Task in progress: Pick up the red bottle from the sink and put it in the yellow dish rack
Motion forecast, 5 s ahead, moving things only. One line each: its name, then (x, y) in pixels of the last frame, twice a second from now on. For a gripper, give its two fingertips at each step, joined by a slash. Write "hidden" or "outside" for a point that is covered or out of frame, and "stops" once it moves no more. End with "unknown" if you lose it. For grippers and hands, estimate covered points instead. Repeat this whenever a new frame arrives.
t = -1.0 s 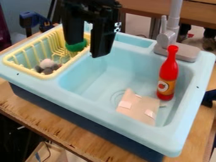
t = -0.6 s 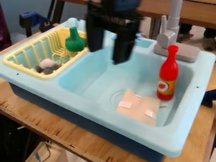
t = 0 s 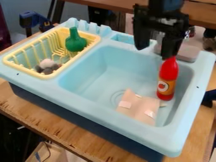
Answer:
red ketchup bottle: (168, 76) (168, 76) (170, 76) (167, 73) (133, 42) (81, 5) (50, 2) (51, 12) (56, 22) (60, 31) (61, 33)
black robot gripper: (142, 48)/(169, 58) (156, 53)/(184, 64) (163, 59)/(183, 65) (161, 56)/(175, 59) (147, 37)/(162, 38) outside outside outside (48, 8)/(59, 12) (52, 14)/(63, 17) (51, 12)/(67, 13)

